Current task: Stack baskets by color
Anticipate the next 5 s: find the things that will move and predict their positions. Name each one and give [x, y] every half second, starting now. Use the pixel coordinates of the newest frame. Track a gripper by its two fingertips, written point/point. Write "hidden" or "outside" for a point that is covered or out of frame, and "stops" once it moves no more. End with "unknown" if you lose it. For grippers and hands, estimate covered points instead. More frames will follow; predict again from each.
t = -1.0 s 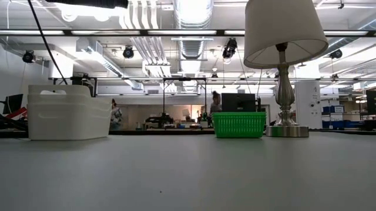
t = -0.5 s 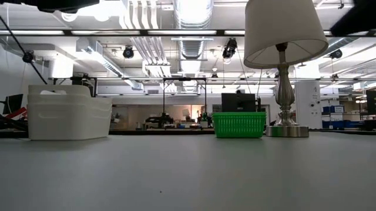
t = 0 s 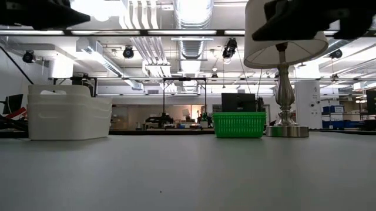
robot's left gripper: [86, 16]/[86, 16] [79, 21]/[79, 21] [80, 23]/[80, 23] [81, 25]/[81, 25] stops
robot's right gripper: [256, 39]/[256, 39] [266, 41]/[266, 41] [290, 28]/[290, 28] [299, 15]/[299, 15] [291, 62]/[291, 62] [292, 70]/[292, 70] stops

